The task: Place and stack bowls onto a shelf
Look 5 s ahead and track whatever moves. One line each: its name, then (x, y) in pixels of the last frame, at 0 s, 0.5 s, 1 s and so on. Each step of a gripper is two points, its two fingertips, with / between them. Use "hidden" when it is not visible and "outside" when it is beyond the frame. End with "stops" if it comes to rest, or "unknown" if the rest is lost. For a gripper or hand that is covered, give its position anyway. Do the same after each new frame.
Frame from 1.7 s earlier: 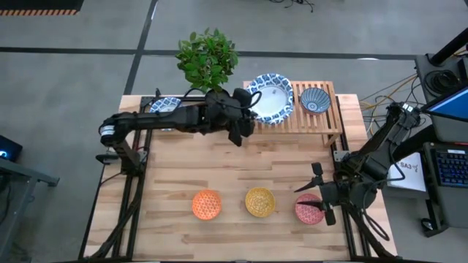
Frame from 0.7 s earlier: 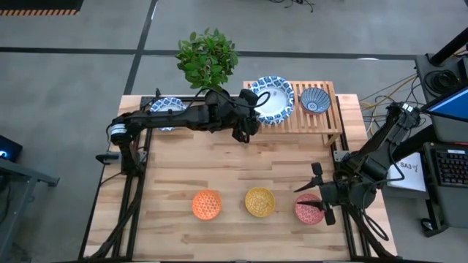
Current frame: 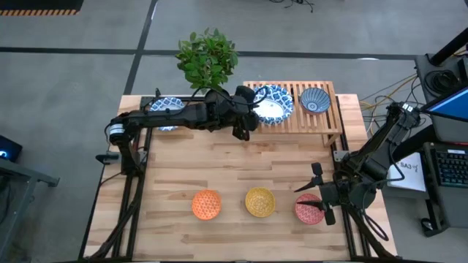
robot's left gripper: (258, 106)/(256, 114) (262, 107)/(262, 116) (261, 111)/(262, 114) (261, 109)/(262, 112) (243, 118)/(243, 118) (218, 142)/(218, 142) (198, 129)/(198, 129) (197, 133)/(197, 133) stops
robot's right gripper: (297, 202)/(295, 193) (297, 202)/(295, 193) (297, 202)/(295, 193) (297, 202)/(295, 193) (294, 189)/(294, 180) (287, 171)/(289, 163) (271, 182)/(273, 177) (273, 188)/(279, 184) (266, 195)/(271, 191) (264, 196)/(269, 193) (264, 195)/(265, 195)

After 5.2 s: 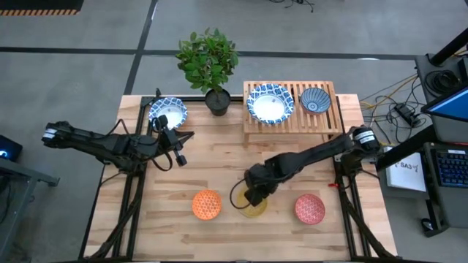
yellow patterned bowl: (252, 202) (247, 168) (250, 134) (278, 101) (303, 79) (308, 87) (308, 87) (307, 83) (302, 78) (298, 105) (319, 104)
robot's right gripper: (259, 194)/(259, 194) (238, 167)/(238, 167) (257, 128)/(257, 128) (280, 102)/(280, 102) (313, 82)/(313, 82) (316, 92)/(316, 92) (317, 92)/(317, 92) (318, 86)/(318, 86) (311, 82)/(311, 82) (305, 100)/(305, 100) (329, 100)/(329, 100)

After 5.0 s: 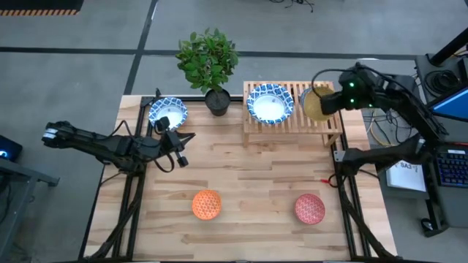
yellow patterned bowl: (319, 104) (317, 95) stops
robot's right gripper: (329, 100)/(329, 100) (330, 96)/(330, 96) (329, 95)/(329, 95) (323, 97)/(323, 97) (323, 97)/(323, 97) (322, 93)/(327, 95) (330, 81)/(335, 82) (326, 83)/(326, 83) (305, 93)/(305, 93) (301, 96)/(301, 96) (301, 95)/(301, 95)

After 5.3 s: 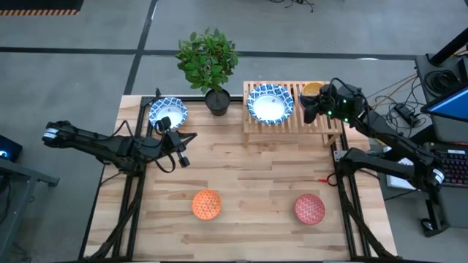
blue and white patterned bowl: (167, 113) (167, 113) (167, 113) (167, 113) (167, 113) (167, 113) (171, 118) (177, 127) (203, 133) (239, 134) (260, 114)
robot's left gripper: (197, 134)/(197, 134) (197, 133)/(197, 133) (197, 133)/(197, 133) (183, 132)/(183, 132) (176, 125)/(177, 126) (176, 124)/(180, 127) (176, 125)/(178, 126) (177, 136)/(177, 136) (193, 145)/(193, 145) (223, 143)/(223, 143) (242, 127)/(242, 127)
robot's right gripper: (301, 96)/(301, 96) (306, 103)/(306, 103) (295, 136)/(295, 136) (292, 154)/(292, 154) (291, 160)/(291, 160) (289, 161)/(289, 161) (289, 161)/(289, 161) (289, 161)/(289, 161) (289, 161)/(289, 161) (290, 164)/(290, 164) (290, 165)/(290, 165)

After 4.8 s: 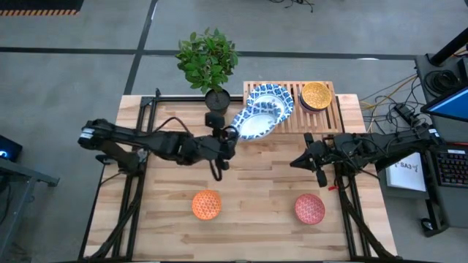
blue and white patterned bowl: (256, 121) (262, 109) (265, 104) (266, 103) (267, 102) (269, 100) stops
robot's left gripper: (238, 133)/(238, 133) (245, 118)/(246, 118) (246, 108)/(247, 113) (258, 112)/(259, 118) (262, 105)/(263, 109) (262, 106)/(263, 109) (262, 104)/(263, 107) (254, 103)/(255, 106) (221, 133)/(222, 135) (202, 131)/(202, 133) (200, 132)/(200, 134)
robot's right gripper: (290, 165)/(290, 165) (290, 165)/(290, 165) (290, 165)/(290, 165) (290, 165)/(290, 165) (290, 165)/(290, 165) (290, 165)/(290, 165) (290, 165)/(290, 165) (290, 165)/(290, 165) (283, 172)/(283, 172) (288, 200)/(288, 200) (285, 216)/(286, 215)

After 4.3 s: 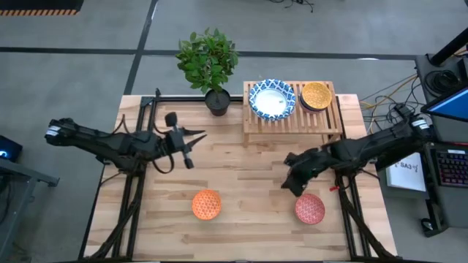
pink patterned bowl: (309, 209) (309, 209) (309, 209) (309, 209) (308, 207) (290, 208) (277, 170) (266, 123) (273, 80) (303, 66) (316, 84)
robot's right gripper: (280, 187)/(280, 187) (290, 210)/(290, 210) (292, 217)/(298, 213) (290, 214)/(298, 208) (293, 214)/(296, 212) (284, 220)/(284, 220) (262, 196)/(262, 196) (258, 149)/(258, 149) (273, 87)/(273, 87) (297, 68)/(297, 68) (305, 89)/(305, 89)

